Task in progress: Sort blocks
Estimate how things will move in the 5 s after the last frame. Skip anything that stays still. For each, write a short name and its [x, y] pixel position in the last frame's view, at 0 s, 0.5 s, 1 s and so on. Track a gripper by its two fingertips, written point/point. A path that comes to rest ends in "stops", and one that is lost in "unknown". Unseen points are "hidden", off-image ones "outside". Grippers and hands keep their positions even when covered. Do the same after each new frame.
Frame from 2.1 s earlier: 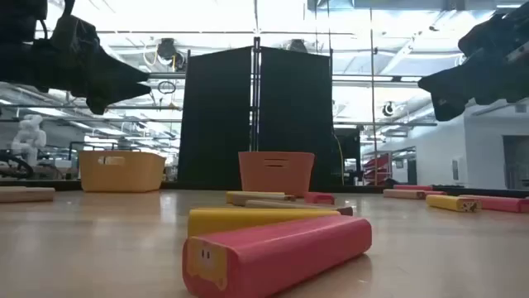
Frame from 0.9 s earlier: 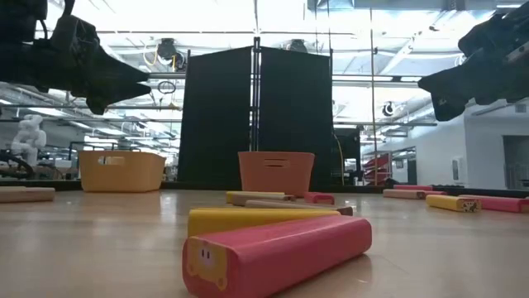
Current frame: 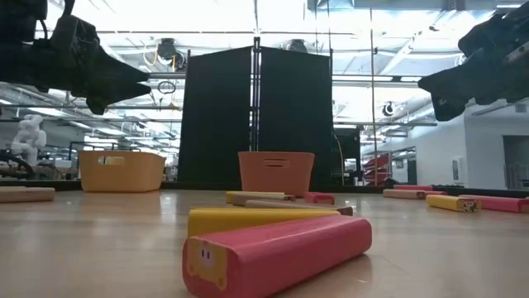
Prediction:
robot's left gripper: [149, 91]/[147, 79] [149, 91]/[147, 79] [149, 91]/[147, 79] [149, 91]/[147, 79] [150, 85]/[147, 70] [157, 30]/[150, 11] [207, 47]/[209, 37] [225, 68]/[224, 60] [223, 80]/[223, 74] [221, 89]/[220, 82] [221, 89]/[220, 83]
robot's right gripper: [419, 85]/[419, 85] [419, 85]/[419, 85] [419, 85]/[419, 85] [419, 85]/[419, 85] [415, 65]/[415, 65] [409, 117]/[414, 123] [402, 116]/[408, 120] [425, 164]/[433, 163] [428, 179]/[430, 176] [426, 192]/[426, 188] [423, 190]/[425, 186]

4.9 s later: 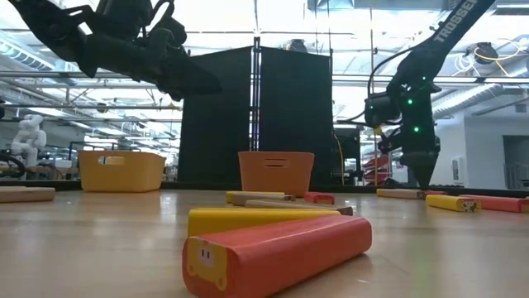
red wooden block: [427, 195] [427, 195] [427, 195] [427, 195] [427, 195] [427, 195] [427, 195] [426, 193] [399, 172] [360, 144] hidden
robot's right gripper: [424, 190]/[426, 186] [423, 199]/[427, 195] [426, 195]/[428, 193] [411, 166]/[412, 166] [419, 172]/[424, 172] [421, 179]/[432, 178] [431, 199]/[443, 197] [437, 200]/[442, 199] [416, 178]/[422, 178] [320, 125]/[324, 129] [269, 136]/[274, 140]

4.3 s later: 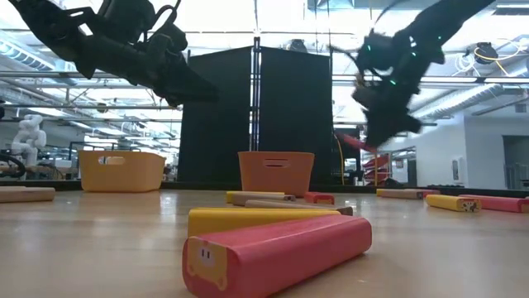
robot's left gripper: [218, 98]/[217, 92] [220, 92]/[220, 85] [217, 100]/[217, 94] [213, 110]/[212, 105] [209, 117]/[208, 112] [212, 112]/[211, 106] [216, 104]/[215, 98] [219, 95]/[218, 90] [218, 98]/[218, 91] [219, 94]/[218, 86] [219, 93]/[218, 86]
robot's right gripper: [357, 146]/[363, 149] [285, 134]/[289, 138] [269, 145]/[276, 149] [337, 152]/[343, 152] [400, 160]/[408, 158] [409, 177]/[422, 174] [411, 183]/[426, 181] [418, 151]/[434, 150] [356, 139]/[381, 152] [435, 161]/[466, 163] [476, 198]/[511, 196]

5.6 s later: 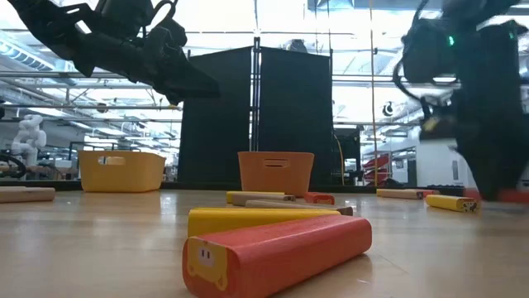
red wooden block: [499, 195] [410, 173] [320, 150] [282, 150] hidden hidden hidden hidden hidden hidden hidden
red wooden block: [319, 198] [319, 198] [319, 198] [319, 198] [319, 198] [319, 198] [319, 198] [319, 198] [319, 198] [319, 198] [328, 167]
robot's left gripper: [219, 94]/[218, 86] [221, 87]/[221, 79] [225, 70]/[225, 61] [225, 68]/[225, 59] [225, 73]/[224, 64] [221, 89]/[220, 81] [222, 81]/[219, 72] [224, 70]/[220, 60] stops
robot's right gripper: [489, 194]/[497, 193] [336, 115]/[342, 119] [288, 125]/[293, 128] [276, 148]/[286, 155] [298, 122]/[310, 135] [383, 133]/[400, 140] [323, 115]/[342, 131] [298, 147]/[322, 154] [305, 185]/[333, 185] [305, 209]/[333, 206] [331, 180]/[338, 178]

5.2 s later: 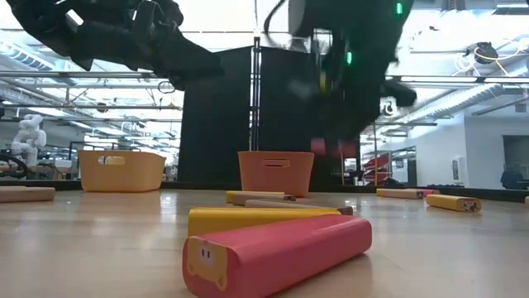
red wooden block: [333, 148] [300, 143] [273, 144] [274, 162] hidden hidden hidden hidden hidden hidden hidden
robot's left gripper: [224, 71]/[220, 61] [225, 67]/[222, 57] [219, 88]/[215, 81] [214, 102]/[211, 96] [179, 134]/[175, 127] [107, 111]/[96, 90] outside outside outside outside outside
robot's right gripper: [331, 142]/[339, 141] [279, 105]/[286, 106] [271, 142]/[277, 144] [269, 141]/[278, 143] [254, 133]/[263, 139] [202, 22]/[208, 41] outside outside outside/[236, 9] outside/[236, 4] outside/[238, 2]

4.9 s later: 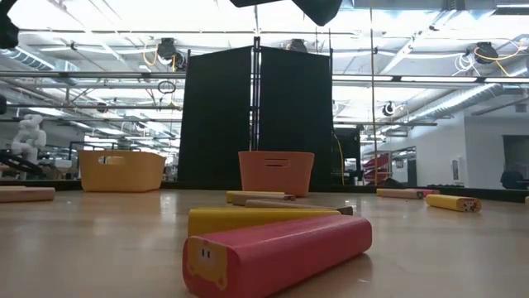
robot's left gripper: outside outside outside outside outside outside [145, 9]/[133, 5] outside outside outside outside
robot's right gripper: outside/[237, 3] outside/[238, 3] outside/[238, 17] outside/[224, 0] outside/[224, 1] outside outside [246, 40]/[246, 48] [244, 65]/[245, 73] [246, 61]/[249, 69] [242, 33]/[244, 44]

